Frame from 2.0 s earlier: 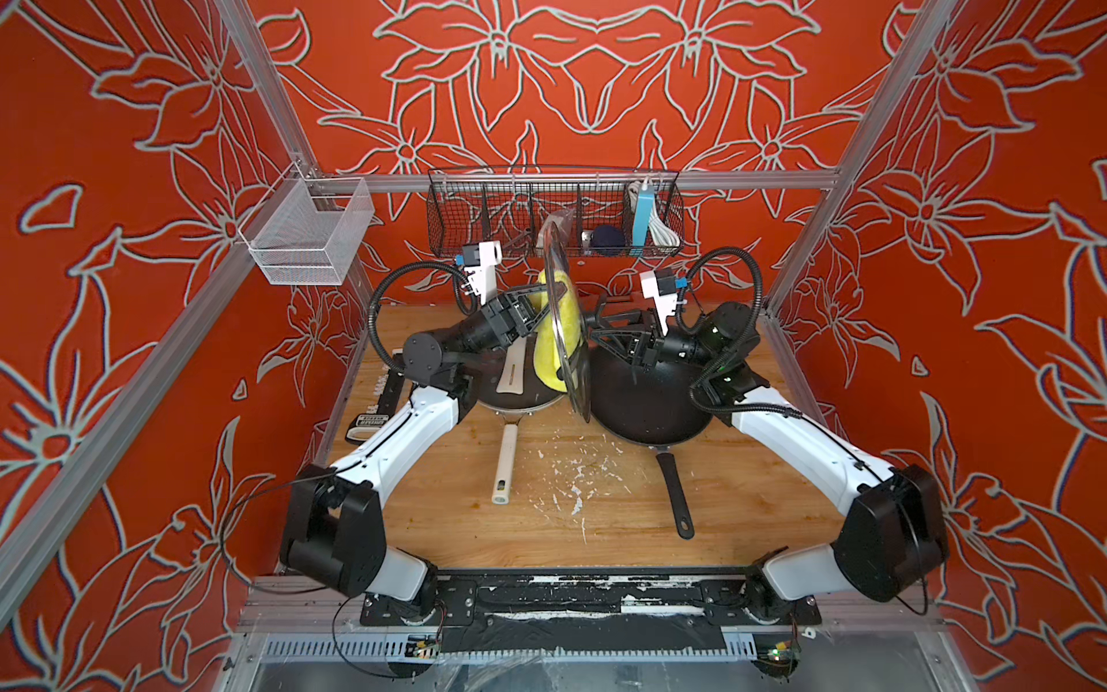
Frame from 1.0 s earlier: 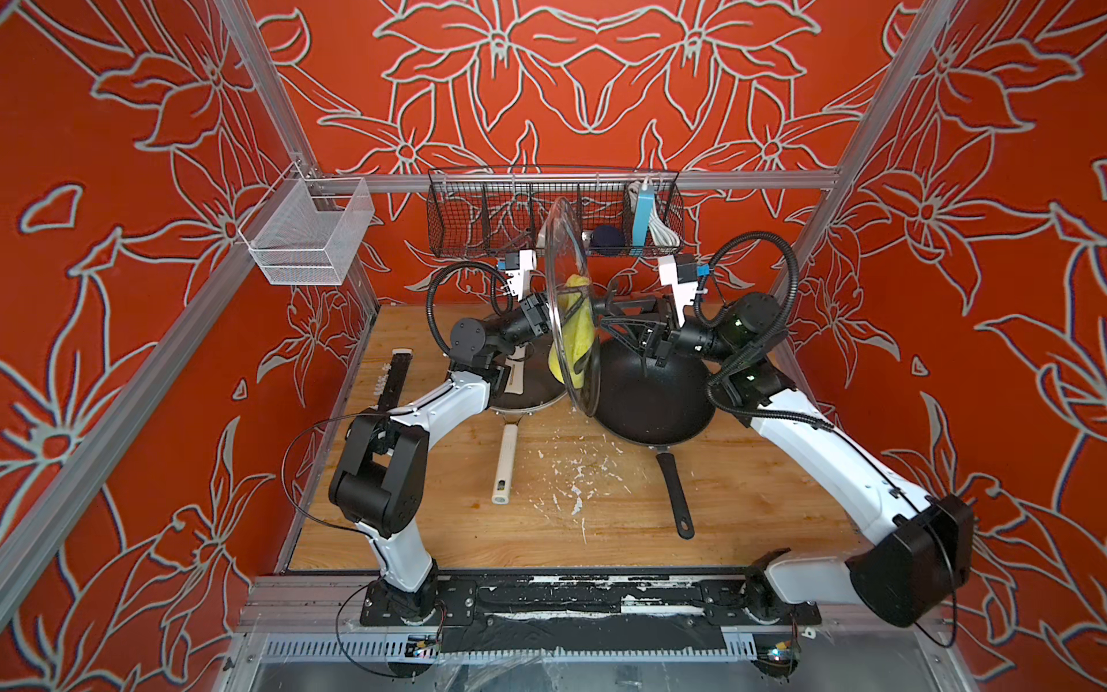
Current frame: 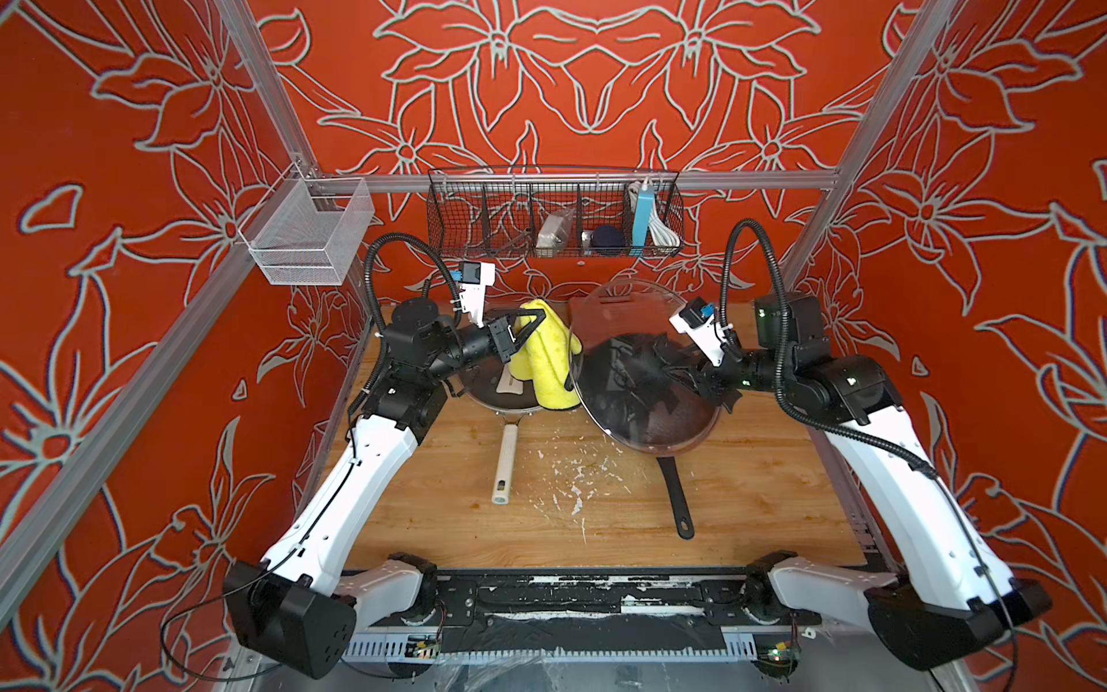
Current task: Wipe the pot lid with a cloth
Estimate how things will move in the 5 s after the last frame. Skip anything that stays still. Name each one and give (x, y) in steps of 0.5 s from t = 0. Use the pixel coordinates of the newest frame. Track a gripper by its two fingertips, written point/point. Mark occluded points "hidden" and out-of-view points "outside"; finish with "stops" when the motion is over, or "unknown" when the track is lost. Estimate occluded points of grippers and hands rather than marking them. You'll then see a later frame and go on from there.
glass pot lid with black handle: (649, 370) (640, 394) (631, 417) (623, 438) (618, 447) (613, 456) (611, 460) (615, 459) (616, 457) (609, 457) (601, 455)
yellow cloth: (547, 355) (550, 364) (553, 373) (559, 382) (581, 388) (604, 388) (613, 390) (586, 388) (582, 385) (605, 383) (616, 384)
robot's left gripper: (543, 314)/(543, 314) (543, 326)/(544, 326) (574, 342)/(576, 343) (599, 357)/(600, 357) (635, 379)/(636, 379) (668, 391)/(668, 392) (677, 402)/(678, 402) (635, 382)/(636, 382) (619, 373)/(620, 373) (663, 392)/(664, 393) (684, 409)/(685, 409)
robot's right gripper: (663, 370)/(673, 357) (672, 405)/(678, 389) (648, 426)/(652, 410) (635, 436)/(638, 419) (631, 442)/(633, 424) (627, 449)/(628, 431) (627, 451)/(627, 433) (631, 449)/(632, 430) (633, 449)/(633, 430) (623, 450)/(623, 432) (614, 447)/(613, 429)

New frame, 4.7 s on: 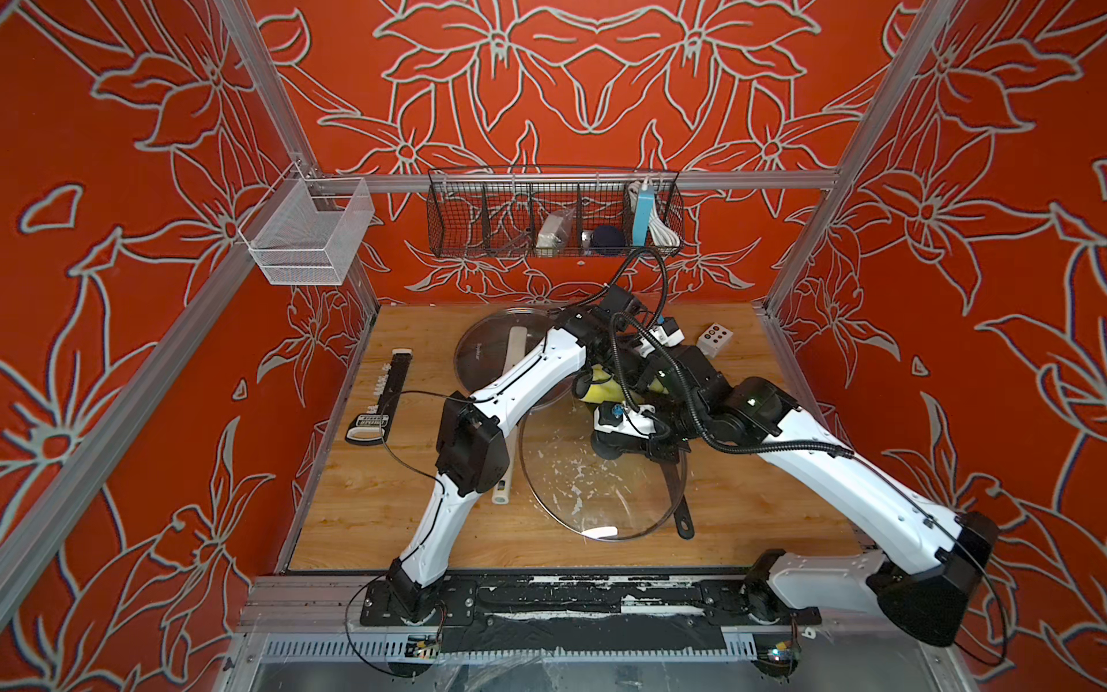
glass pot lid with black handle: (604, 457) (599, 454) (604, 447) (616, 437) (623, 425) (623, 412) stops
yellow cloth: (616, 382) (616, 385) (601, 382) (578, 382) (565, 384) (571, 377) (586, 367) (582, 370) (568, 374) (573, 370) (589, 363)
robot's left gripper: (674, 397)/(675, 398) (683, 411)/(684, 412) (647, 383)/(648, 383) (616, 376)/(617, 376) (599, 376)/(600, 376) (610, 386)/(611, 387) (632, 351)/(633, 351) (629, 361)/(630, 362) (598, 379)/(599, 379) (608, 365)/(610, 366) (635, 343)/(636, 343)
robot's right gripper: (618, 450)/(618, 432) (613, 445)/(612, 427) (618, 437)/(619, 418) (632, 430)/(636, 412) (636, 422)/(643, 406) (635, 407)/(645, 393) (630, 408)/(640, 394) (631, 415)/(641, 401) (634, 404)/(645, 390) stops

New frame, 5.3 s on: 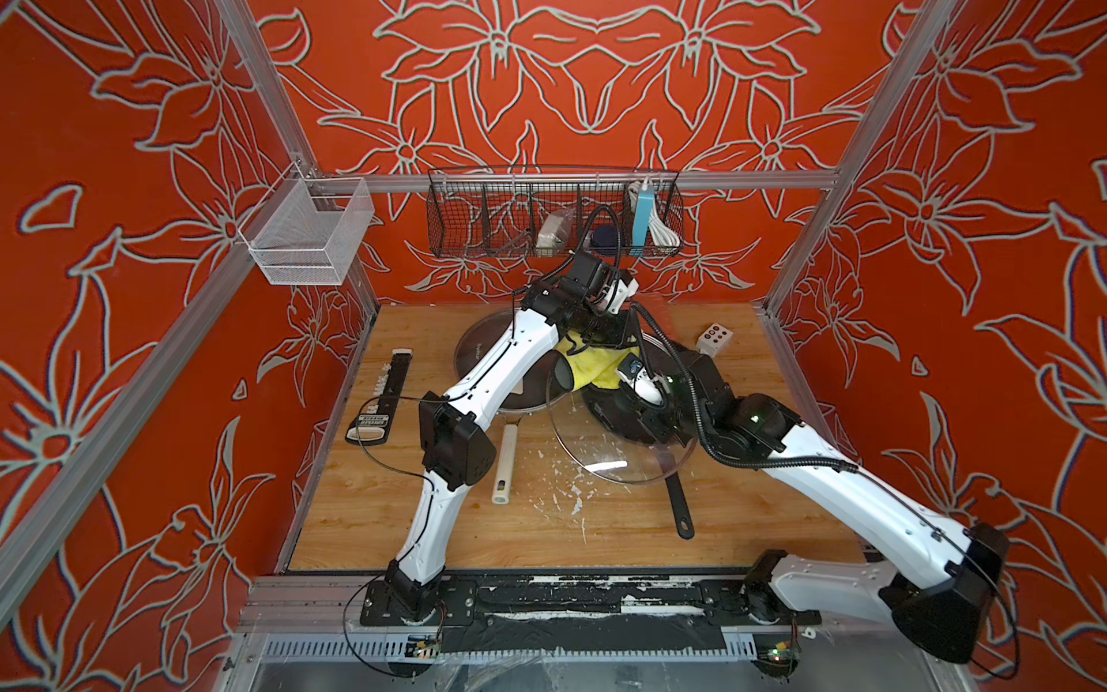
glass pot lid with black handle: (623, 405) (624, 398) (631, 385) (636, 366) (635, 369) (636, 378) (635, 378) (633, 363) (643, 360) (642, 364) (638, 374)
yellow cloth: (597, 360) (585, 371) (573, 383) (574, 387) (587, 389) (587, 380) (587, 385) (588, 423) (603, 401) (597, 364) (593, 377)
robot's left gripper: (640, 343)/(641, 343) (628, 358)/(629, 358) (613, 378)/(614, 378) (604, 380)/(606, 380) (615, 339)/(617, 339) (619, 306)/(620, 306) (612, 344)/(614, 344) (621, 386)/(622, 386) (624, 354)/(625, 354) (608, 307)/(610, 306) (611, 328)/(613, 328)
robot's right gripper: (634, 404)/(645, 392) (636, 398)/(648, 386) (638, 384)/(652, 374) (642, 369)/(657, 361) (645, 375)/(661, 368) (646, 379)/(662, 373) (639, 379)/(654, 372) (638, 362)/(654, 357) (643, 356)/(659, 351) (647, 368)/(663, 363) (645, 375)/(661, 370)

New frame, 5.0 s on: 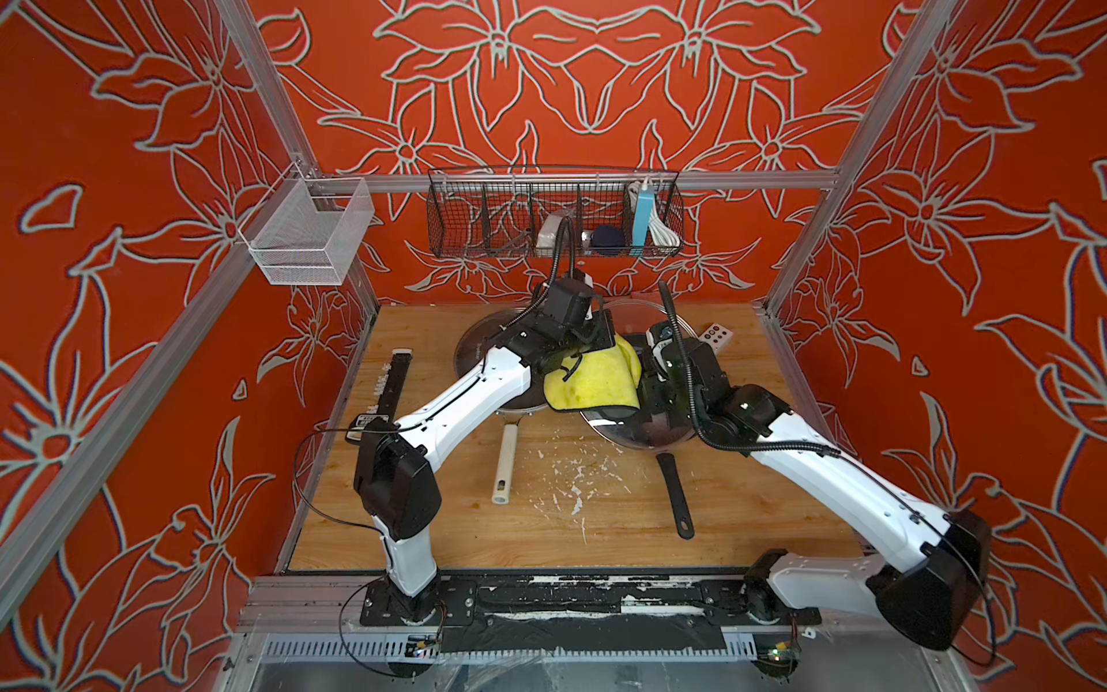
glass pot lid with black handle: (638, 374) (637, 360) (642, 343) (648, 354) (646, 364) (644, 370) (643, 374) (645, 380) stops
yellow cloth: (593, 377) (593, 432) (578, 452) (583, 463) stops
robot's left gripper: (611, 328)/(613, 328) (614, 386)/(615, 386) (581, 440)/(583, 440) (573, 474)/(575, 474) (566, 477)/(591, 484) (548, 460)/(586, 478) (514, 455)/(551, 482) stops
robot's right gripper: (645, 375)/(661, 370) (639, 359)/(655, 355) (647, 344)/(663, 340) (653, 350)/(669, 346) (647, 361)/(663, 357) (645, 365)/(660, 361) (644, 369)/(658, 365) (649, 372)/(663, 368) stops

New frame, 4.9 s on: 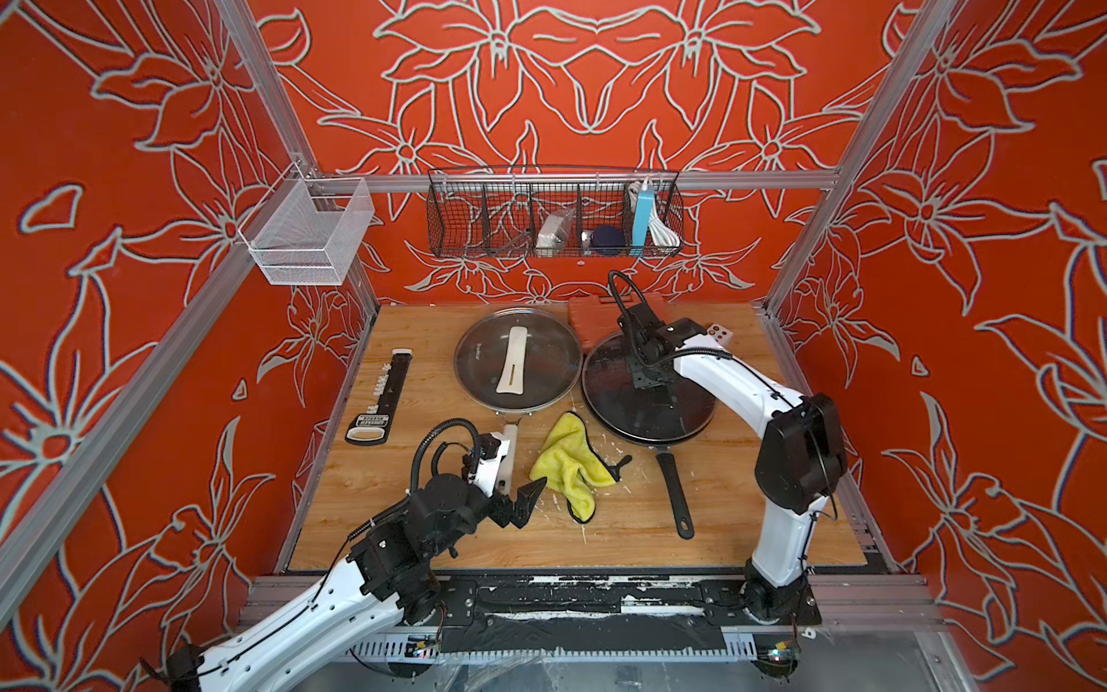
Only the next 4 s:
robot's left gripper: (507, 454)/(545, 480) (507, 453)/(545, 480) (506, 453)/(544, 479) (506, 453)/(544, 479) (504, 451)/(543, 475) (488, 425)/(529, 441) (455, 418)/(496, 423) (427, 422)/(469, 419) (431, 420)/(471, 418)
robot's right gripper: (649, 377)/(663, 374) (648, 377)/(662, 374) (647, 381)/(661, 378) (647, 381)/(662, 377) (636, 380)/(679, 370) (667, 404)/(712, 394) (692, 419)/(740, 412) (705, 423)/(753, 420) (701, 396)/(747, 394)

